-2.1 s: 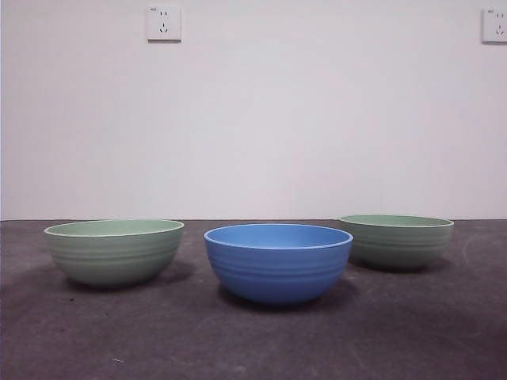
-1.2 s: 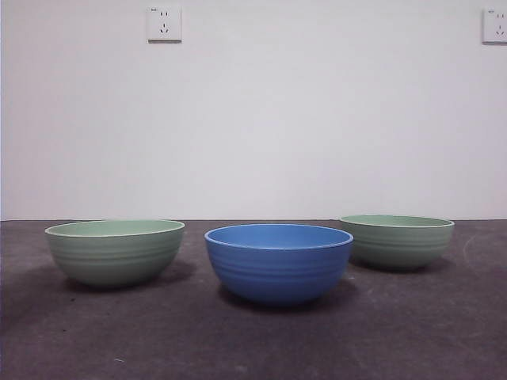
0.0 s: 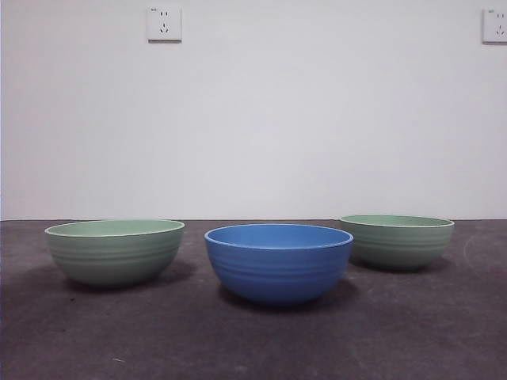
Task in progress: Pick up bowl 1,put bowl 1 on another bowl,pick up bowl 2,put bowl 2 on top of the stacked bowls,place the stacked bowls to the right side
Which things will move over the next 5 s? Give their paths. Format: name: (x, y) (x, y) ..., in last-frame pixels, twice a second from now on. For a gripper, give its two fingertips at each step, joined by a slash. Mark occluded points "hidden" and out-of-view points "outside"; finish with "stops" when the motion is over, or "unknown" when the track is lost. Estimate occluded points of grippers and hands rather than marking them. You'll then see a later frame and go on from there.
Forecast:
green bowl: (397, 241) (397, 241) (397, 241) (397, 241) (397, 241) (391, 241) (384, 180) (300, 178) (285, 224) (283, 241) (282, 242)
right gripper: outside outside (446, 82)/(504, 105) (416, 168)/(487, 189) (411, 215)/(465, 229) (427, 235)/(444, 240) (427, 177)/(436, 181) (346, 172)/(357, 174) (332, 214)/(342, 216) (312, 221)/(346, 225) (344, 82)/(381, 97)

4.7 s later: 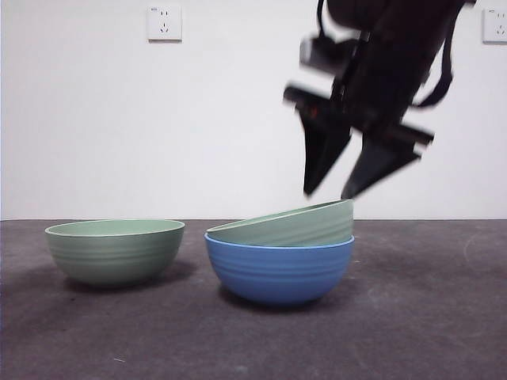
green bowl: (115, 252) (115, 252) (115, 251) (121, 230) (162, 142) (271, 170) (281, 222) (281, 222) (281, 222) (282, 222) (286, 224)
left gripper: outside (13, 200)/(78, 169) (48, 235)/(105, 219) (59, 221)/(88, 213) (103, 141)/(110, 137) (210, 167)/(219, 163) (221, 220)/(234, 214) (203, 150)/(249, 132) outside outside outside
right gripper: (307, 196)/(344, 198) (368, 13)/(405, 35) (404, 0)/(444, 14) (405, 0)/(444, 14) (406, 0)/(444, 13) (406, 0)/(444, 13) (405, 0)/(445, 15) (383, 5)/(455, 51) (341, 129)/(412, 166) (318, 219)/(377, 246) (332, 234)/(362, 250)

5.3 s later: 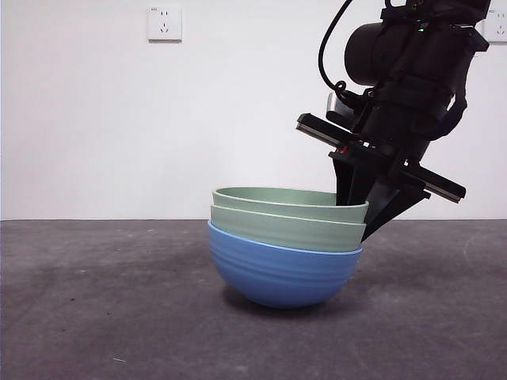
green bowl: (288, 241) (339, 197) (388, 218) (396, 228) (393, 230) stops
green bowl: (289, 224) (340, 183) (390, 203) (397, 213) (393, 216) stops
blue bowl: (284, 266) (335, 217) (386, 234) (395, 242) stops
right gripper: (341, 237)/(357, 245) (385, 194)/(399, 199) (431, 214)/(445, 219) (433, 227)/(455, 236) (432, 201)/(465, 214) (448, 91)/(485, 100) (454, 0)/(491, 5) outside outside outside outside

